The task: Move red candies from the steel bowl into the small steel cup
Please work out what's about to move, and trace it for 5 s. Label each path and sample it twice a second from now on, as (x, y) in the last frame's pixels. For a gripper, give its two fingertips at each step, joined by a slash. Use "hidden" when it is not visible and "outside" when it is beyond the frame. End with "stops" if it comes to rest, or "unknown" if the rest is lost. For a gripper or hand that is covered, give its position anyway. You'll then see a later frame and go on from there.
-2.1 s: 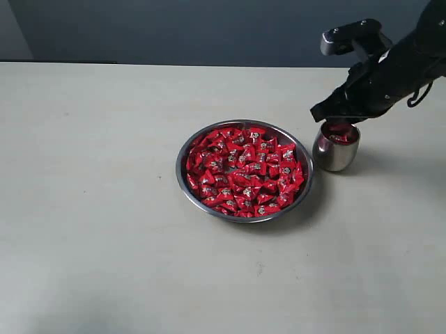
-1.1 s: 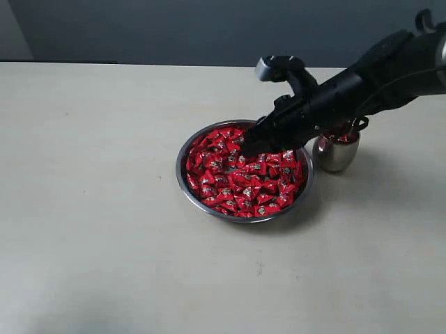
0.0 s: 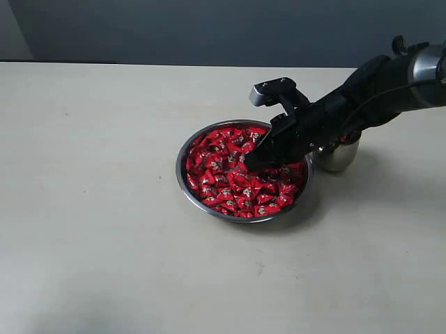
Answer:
red wrapped candy: (235, 148) (235, 148) (235, 148) (234, 149) (233, 145) (267, 136) (325, 125) (347, 127) (341, 130) stops
robot's right gripper: (245, 168)/(252, 164) (244, 151)/(252, 147) (239, 153)/(252, 147) (230, 154)/(249, 149) (238, 152)/(238, 152) (247, 121)/(247, 121) (353, 107)/(353, 107) (352, 122)/(355, 122) (322, 111)/(340, 110) (238, 139)/(254, 132) (226, 133)/(249, 125)

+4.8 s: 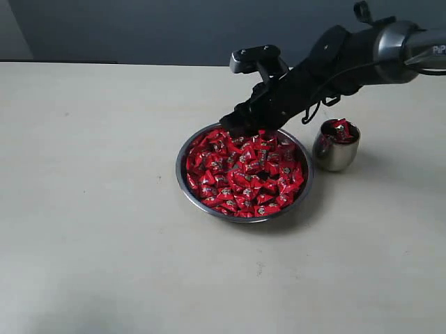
red wrapped candy: (238, 139) (237, 140) (236, 140) (235, 138) (235, 140) (264, 134) (312, 122) (339, 120) (337, 131) stops
robot's right gripper: (229, 134)/(247, 128) (231, 134)/(253, 128) (237, 138)/(242, 137) (240, 135)/(240, 135) (232, 138)/(245, 135) (231, 130)/(231, 130) (280, 84)/(280, 84) (346, 113)/(346, 113) (343, 123)/(344, 123) (340, 105)/(357, 102) (280, 120)/(297, 115)

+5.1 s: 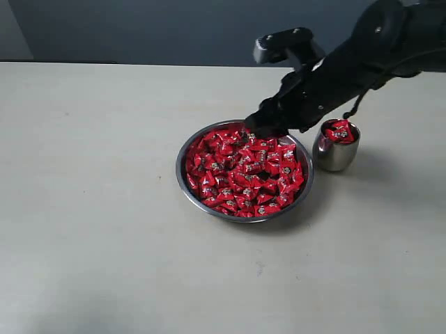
red wrapped candy: (215, 166) (215, 166) hidden hidden (334, 130) (338, 127) (333, 130) (331, 130) stops
robot's right gripper: (257, 132)/(278, 124) (205, 160)/(226, 149) (203, 172)/(223, 161) (217, 141)/(224, 137) (323, 125)/(332, 123) (326, 118)/(335, 115) (325, 128)/(333, 126) (320, 124)/(342, 118) (316, 109)/(340, 102) (246, 148)/(267, 137) (230, 179)/(252, 165)

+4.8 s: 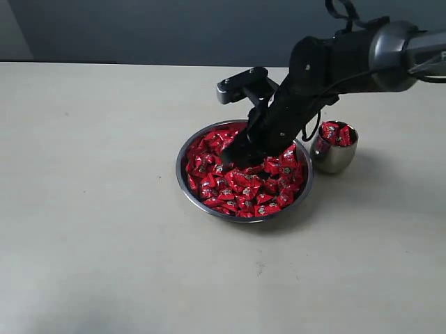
red wrapped candy: (239, 179) (238, 181) (232, 174) (231, 173) (230, 172) (238, 168) (283, 146) (328, 125) (346, 125) (339, 133) (337, 132)
robot's right gripper: (235, 167)/(255, 156) (229, 187)/(252, 171) (235, 175)/(244, 170) (239, 140)/(249, 134) (233, 182)/(255, 169) (224, 174)/(247, 164) (227, 159)/(238, 155) (302, 106)/(314, 103) (337, 114)/(349, 112) (333, 128)/(345, 126) (329, 115)/(357, 110)

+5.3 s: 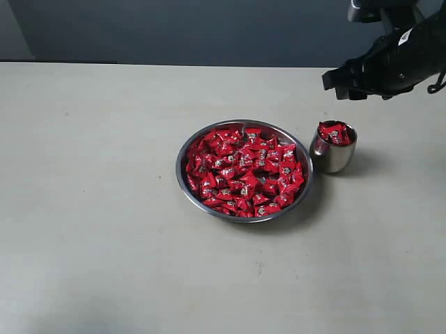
robot's right gripper: (337, 94)/(367, 89) (354, 73)/(367, 71) (429, 26)/(429, 26) outside outside outside outside outside outside outside (443, 231)/(443, 231)

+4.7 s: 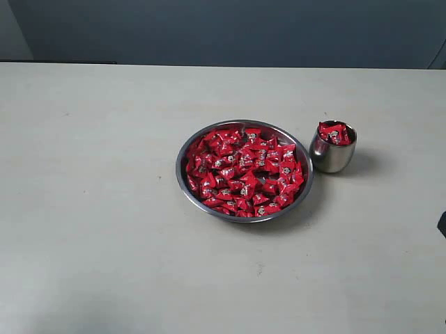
robot's right gripper: outside (443, 229)/(443, 229) (443, 229)/(443, 229) (443, 229)/(443, 229) outside outside outside stops

